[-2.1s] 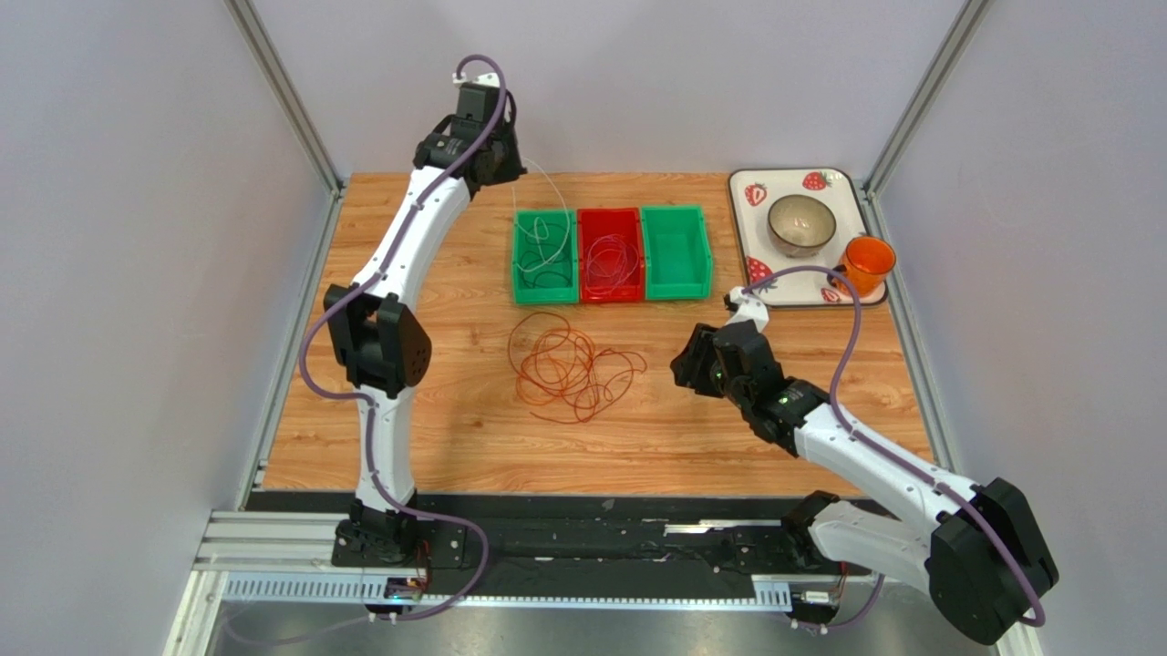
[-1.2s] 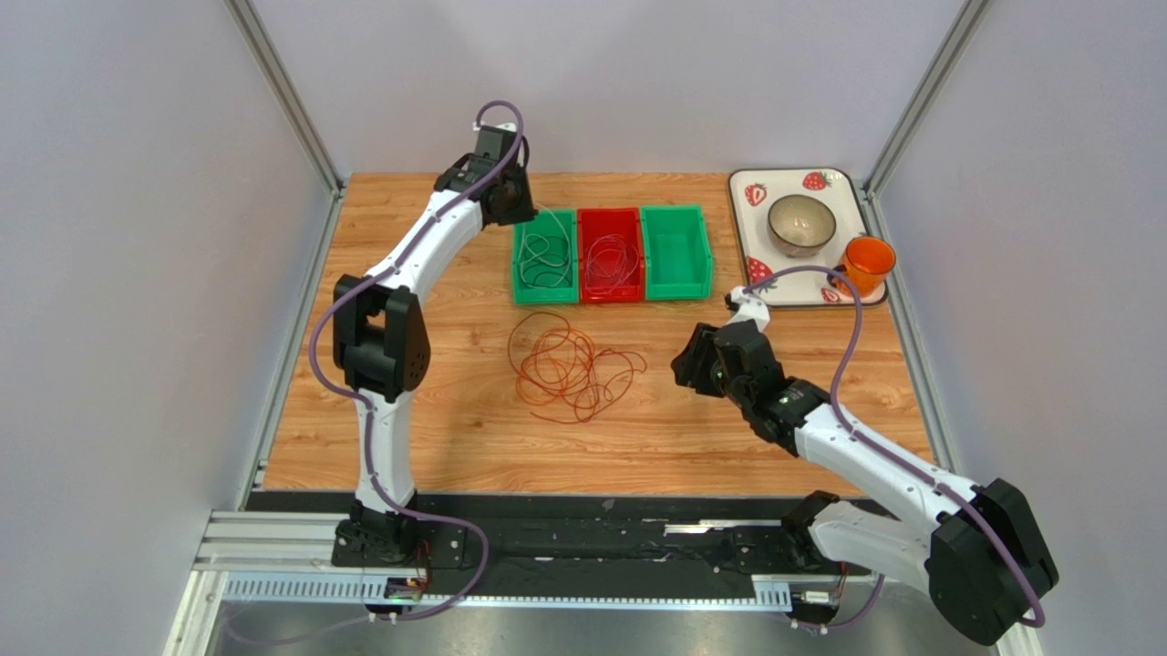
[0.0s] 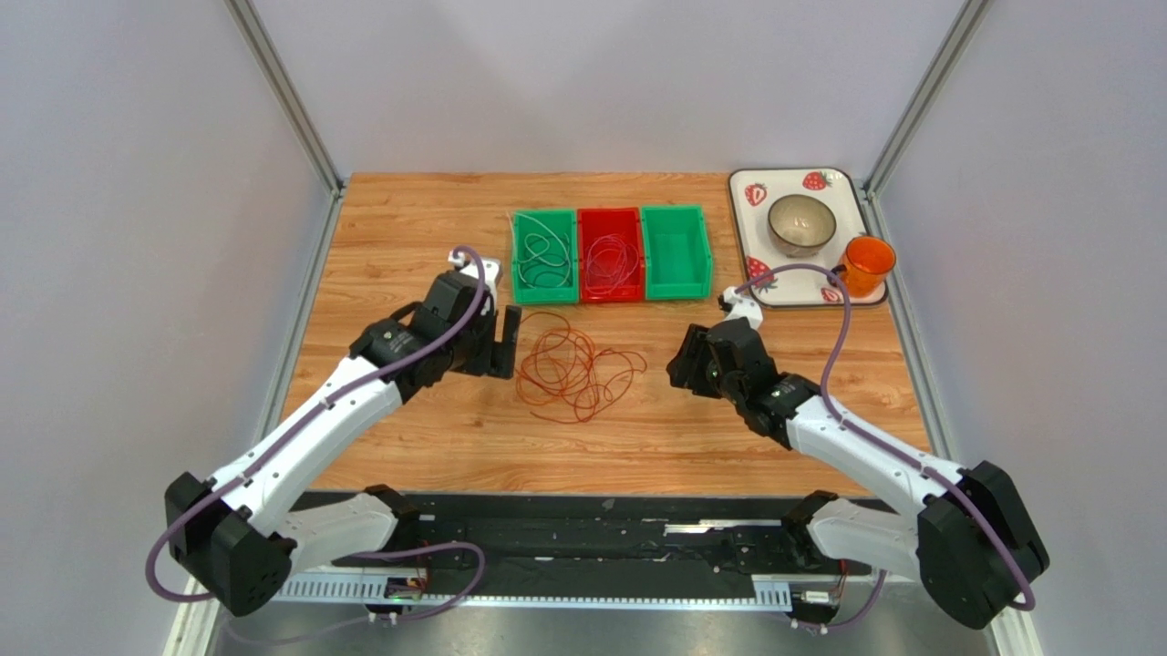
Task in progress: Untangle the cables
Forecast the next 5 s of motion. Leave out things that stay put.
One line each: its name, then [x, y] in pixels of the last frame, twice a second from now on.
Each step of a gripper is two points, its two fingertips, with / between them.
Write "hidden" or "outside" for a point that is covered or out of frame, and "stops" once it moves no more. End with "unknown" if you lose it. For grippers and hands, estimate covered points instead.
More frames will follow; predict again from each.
dark red cable: [582, 372] [582, 372] [582, 372] [582, 372] [584, 374] [592, 382] [644, 352] [671, 321] [679, 246] [688, 190] [671, 209]
robot's left gripper: [466, 352]/[511, 359] [509, 376]/[545, 381] [536, 374]/[568, 379] [553, 365]/[580, 369] stops
robot's right gripper: [669, 367]/[695, 372] [643, 366]/[676, 370] [602, 361]/[634, 364] [621, 372]/[654, 374] [613, 373]/[644, 376] [627, 377]/[627, 377] [657, 307]/[657, 307] [681, 253]/[681, 253] [702, 192]/[702, 192] [710, 145]/[711, 145] [693, 174]/[693, 174]

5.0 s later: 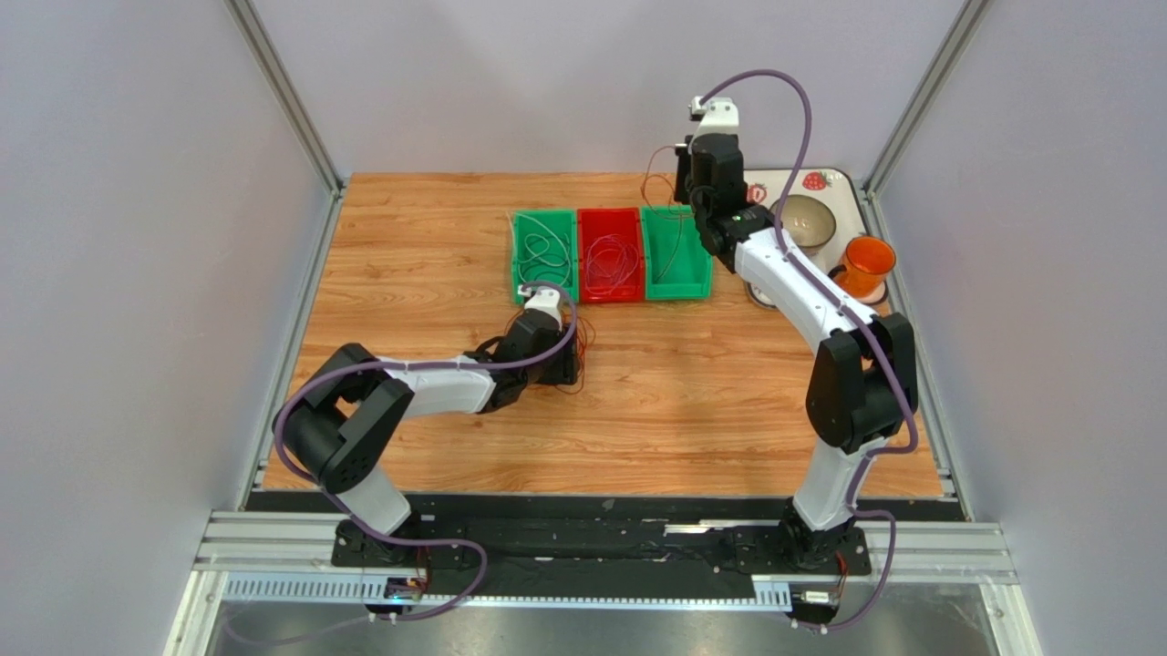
dark red cable: [671, 208] [680, 237] [679, 246] stops
robot's left gripper: [553, 362]/[579, 365] [553, 362]/[579, 365] [554, 362]/[579, 365] [554, 362]/[579, 365] [554, 362]/[581, 365] [545, 354]/[579, 362] [521, 376]/[552, 382] [509, 380]/[536, 381] [499, 366]/[520, 363] [501, 368]/[503, 368] [516, 368]/[516, 368]
robot's right gripper: [692, 169]/[692, 169] [697, 218]/[697, 218] [701, 240]/[702, 240] [685, 202]/[738, 211] [668, 332]/[715, 338] [650, 343]/[696, 346] [645, 346]/[690, 348] [635, 343]/[677, 344] stops

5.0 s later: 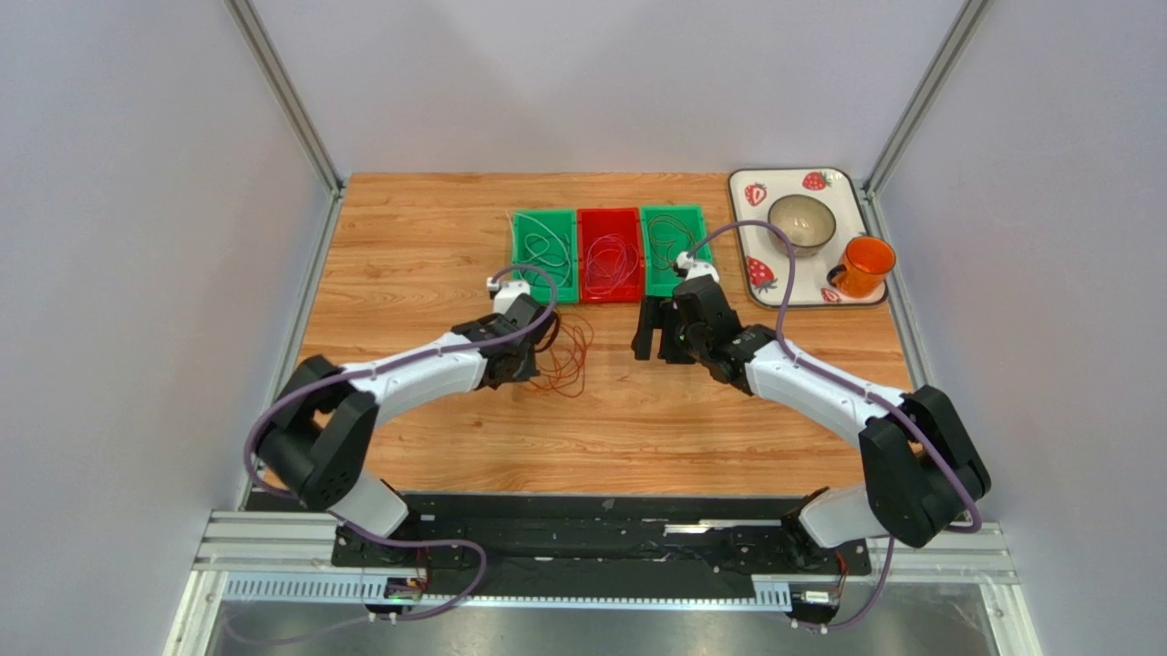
bright red cable: [562, 354] [607, 335] [593, 351] [586, 360] [588, 363] [591, 363] [593, 362] [596, 359] [598, 356] [611, 313] [659, 225]
orange cable: [554, 355] [576, 298] [566, 370] [569, 383] [574, 386] [576, 386] [576, 386] [576, 386] [579, 382] [589, 365] [595, 349]
robot's left gripper: [516, 367]/[516, 367] [512, 256]/[512, 256] [507, 364]/[507, 364] [523, 387]/[523, 387] [537, 395]/[537, 395] [543, 391]/[543, 391] [544, 390]/[544, 390] [544, 389]/[544, 389] [547, 387]/[547, 387] [557, 374]/[557, 374] [563, 367]/[563, 367]
robot's right gripper: [634, 345]/[676, 346] [634, 345]/[676, 346] [634, 345]/[676, 346] [614, 345]/[656, 342] [611, 354]/[652, 347] [606, 356]/[649, 347] [608, 351]/[653, 343] [620, 347]/[637, 343] [628, 346]/[628, 346] [626, 297]/[627, 297] [685, 197]/[685, 197]

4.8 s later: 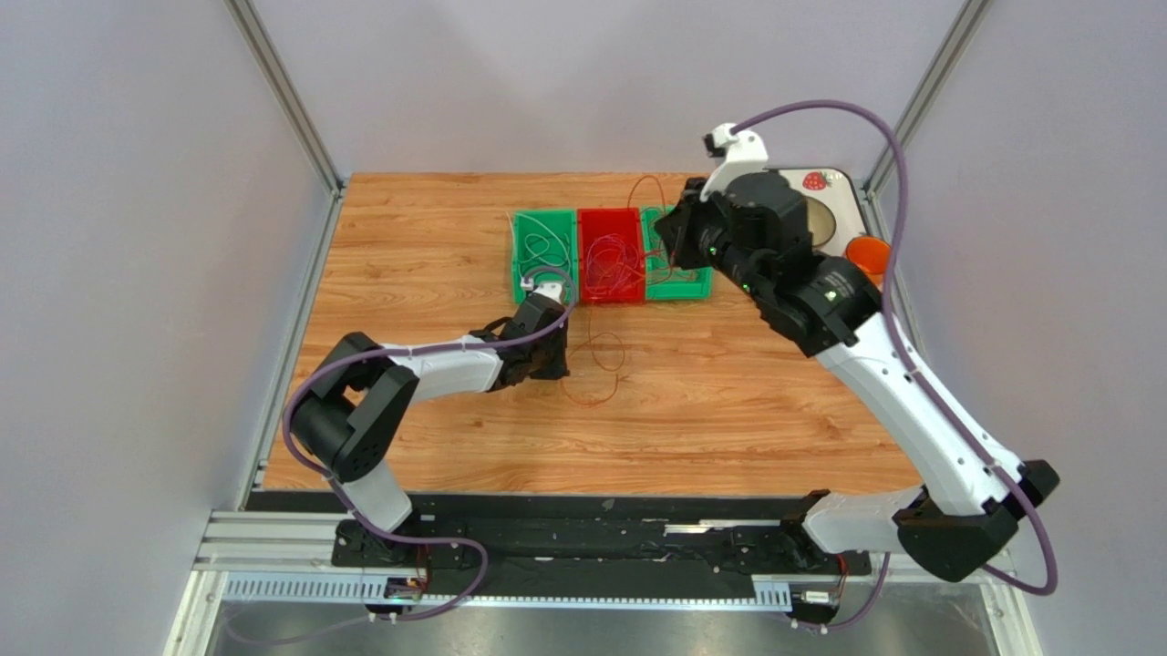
bright red cable: [642, 242] [700, 184] [722, 169] [697, 202] [676, 230] [674, 238] [682, 233] [686, 234] [689, 236] [780, 169] [843, 120]
orange cable: [593, 352] [602, 341] [627, 349] [639, 366] [638, 374] [640, 376] [642, 378] [642, 380] [631, 401] [609, 424] [593, 436]
robot's left gripper: [563, 367]/[563, 367] [564, 366]/[564, 366] [551, 368]/[575, 368] [537, 357]/[573, 367] [589, 365]/[615, 379] [638, 325]/[671, 343] [649, 321]/[686, 336] [680, 312]/[680, 312] [642, 340]/[642, 340] [566, 366]/[566, 366] [550, 371]/[550, 371]
robot's right gripper: [660, 225]/[660, 225] [734, 163]/[735, 163] [784, 86]/[784, 86] [708, 176]/[708, 176] [688, 206]/[688, 206] [692, 213]/[692, 213] [700, 212]/[700, 212] [700, 215]/[701, 215] [714, 219]/[714, 219] [799, 139]/[800, 139] [849, 113]/[850, 113]

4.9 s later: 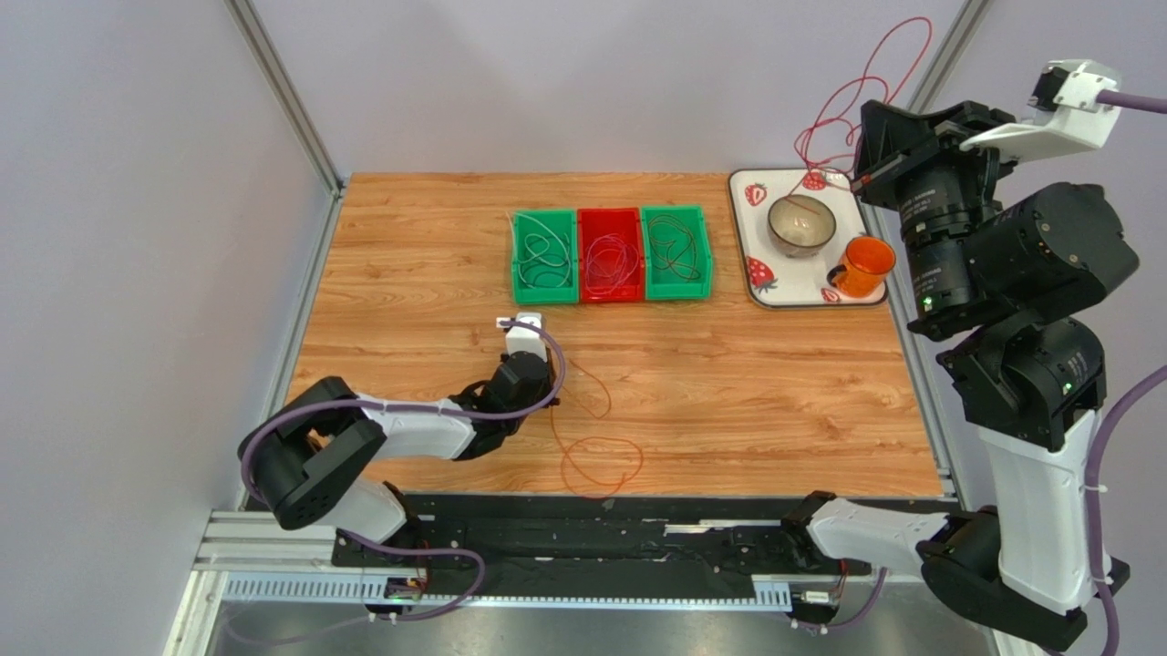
bright red cable: [859, 115] [766, 144] [696, 168] [688, 192] [677, 230] [677, 246] stops
orange cable: [594, 436] [587, 437] [582, 437] [582, 437] [582, 437] [582, 437] [582, 437] [582, 437] [585, 436] [599, 446] [609, 456]
robot's left gripper: [553, 371]/[553, 371] [542, 362]/[542, 362] [537, 371]/[537, 371] [537, 372]/[537, 372] [537, 373]/[537, 373] [538, 373]/[538, 373] [540, 372]/[540, 372] [540, 372]/[540, 372] [548, 371]/[548, 371] [563, 389]/[582, 395] [501, 396]/[529, 401]
robot's right gripper: [868, 104]/[869, 105] [765, 132]/[765, 132] [712, 134]/[712, 134] [701, 155]/[701, 155] [687, 207]/[687, 207] [680, 232]/[680, 232] [679, 242]/[680, 242] [683, 220]/[705, 223] [677, 258]/[698, 260] [678, 311]/[697, 312] [652, 346]/[674, 346]

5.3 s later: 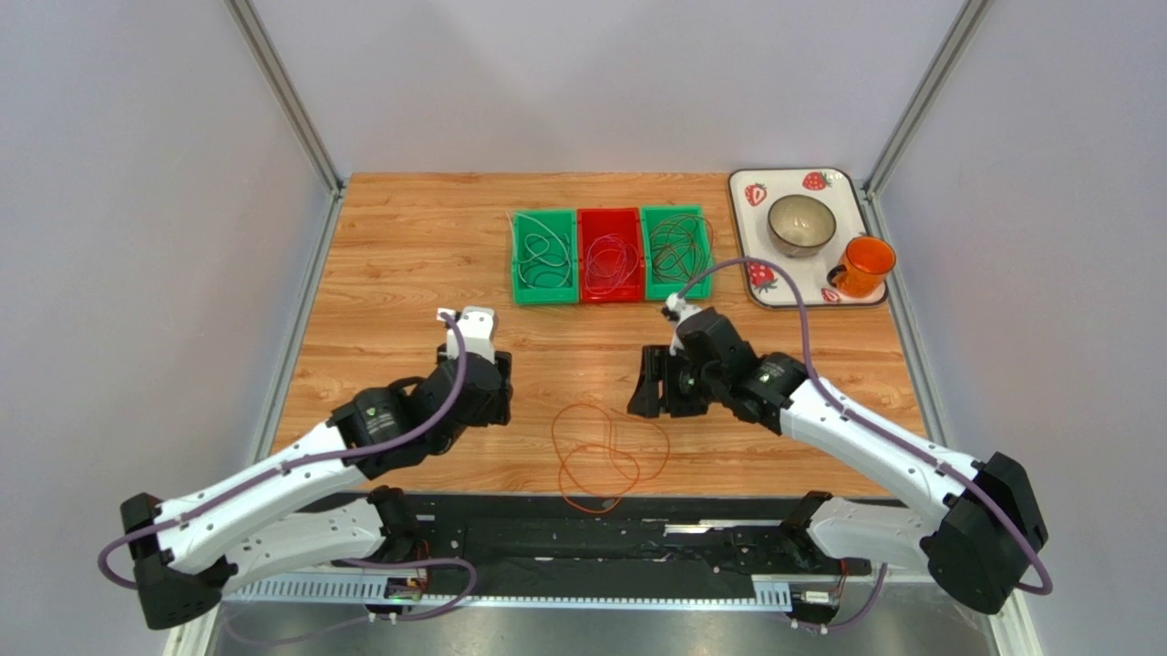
orange cable: [609, 456] [609, 456] [606, 457] [601, 459] [593, 463] [593, 461] [601, 456] [609, 423] [625, 369] [624, 290] [615, 281]
robot's left gripper: [480, 385]/[509, 389] [412, 373]/[443, 377] [396, 377]/[425, 381] [394, 378]/[422, 382] stops
robot's right gripper: [629, 409]/[656, 407] [597, 461]/[633, 457] [559, 462]/[594, 456] [550, 469]/[582, 460] [559, 465]/[564, 463] [560, 464]/[560, 464] [575, 446]/[575, 446] [594, 395]/[595, 395] [621, 299]/[622, 299] [636, 206]/[636, 206] [595, 134]/[595, 134]

